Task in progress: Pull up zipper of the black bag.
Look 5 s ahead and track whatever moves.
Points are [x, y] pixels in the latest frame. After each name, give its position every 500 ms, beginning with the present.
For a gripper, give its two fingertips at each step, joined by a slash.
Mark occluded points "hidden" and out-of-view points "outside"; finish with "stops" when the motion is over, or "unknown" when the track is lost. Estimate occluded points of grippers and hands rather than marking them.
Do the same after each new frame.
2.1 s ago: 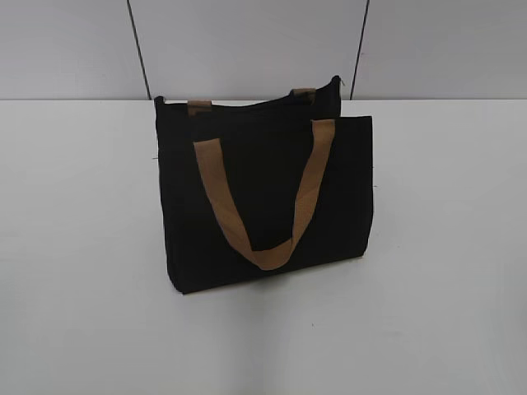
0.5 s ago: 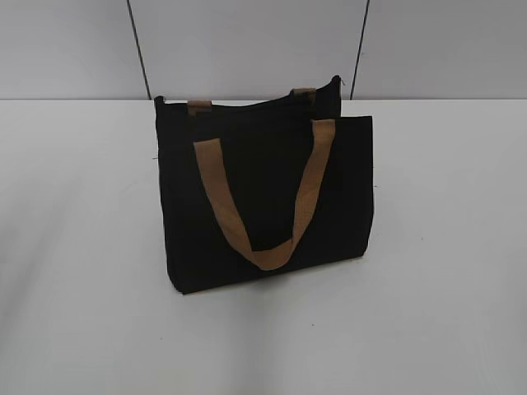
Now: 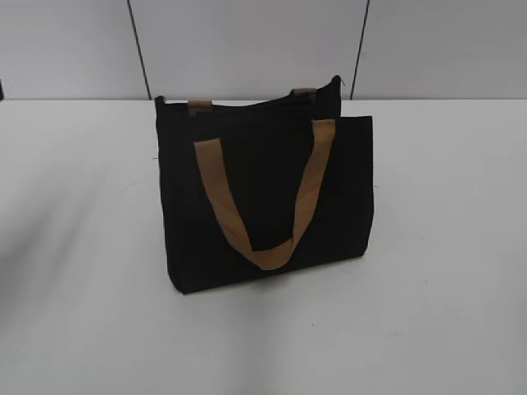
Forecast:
metal zipper pull with ring: hidden hidden hidden hidden hidden hidden [137, 114] [155, 117] [166, 119] [167, 113] [168, 111]
robot's left gripper: outside/[19, 95] [71, 165]/[99, 174] [121, 205]/[149, 221] [156, 201]/[181, 221] [167, 194]/[188, 210] [178, 202]/[181, 205] [147, 127]/[147, 127] [125, 85]/[125, 85] [119, 75]/[119, 75] [118, 71]/[118, 71] [118, 67]/[118, 67]
robot's right gripper: outside outside outside outside outside outside outside outside outside [394, 199]/[410, 174] [219, 126]/[233, 105]

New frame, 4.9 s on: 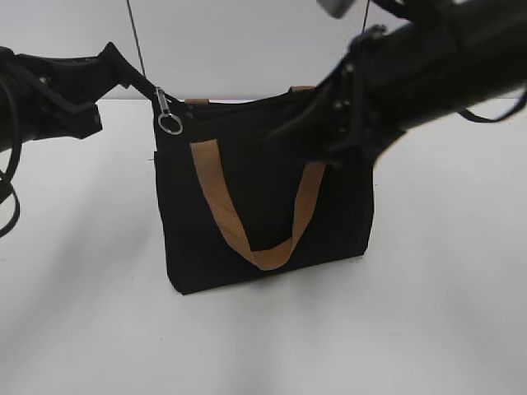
robot's right gripper: [247, 140]/[261, 117] [183, 110]/[198, 94] [157, 145]/[169, 131] [172, 161]/[182, 146] [173, 149]/[184, 135] [172, 138]/[184, 125] [173, 133]/[185, 120] [175, 129]/[187, 116] [179, 132]/[191, 118] [175, 132]/[187, 119] [170, 125]/[177, 118]

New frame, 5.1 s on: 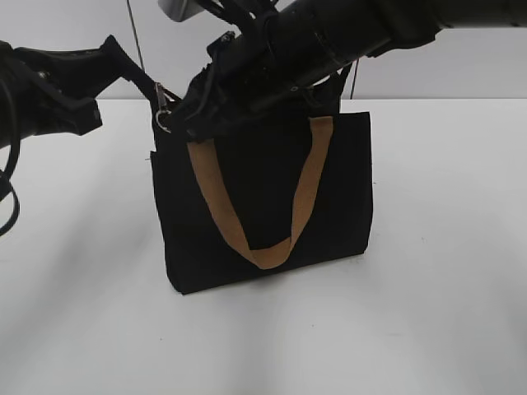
metal zipper pull with ring: [163, 109] [168, 120] [201, 117] [234, 113] [263, 111] [291, 110] [317, 109] stops
robot's left gripper: [119, 61]/[119, 61] [113, 114]/[113, 114] [101, 149]/[101, 149] [101, 151]/[101, 151] [99, 155]/[99, 155] [91, 157]/[96, 158] [27, 185]/[65, 185] outside outside outside outside
robot's right gripper: [173, 123]/[173, 123] [179, 131]/[179, 131] [196, 123]/[196, 123] [251, 116]/[251, 116] [336, 93]/[336, 93] [345, 96]/[351, 95] [349, 98]/[369, 93] [394, 141]/[417, 133] [509, 223]/outside outside outside

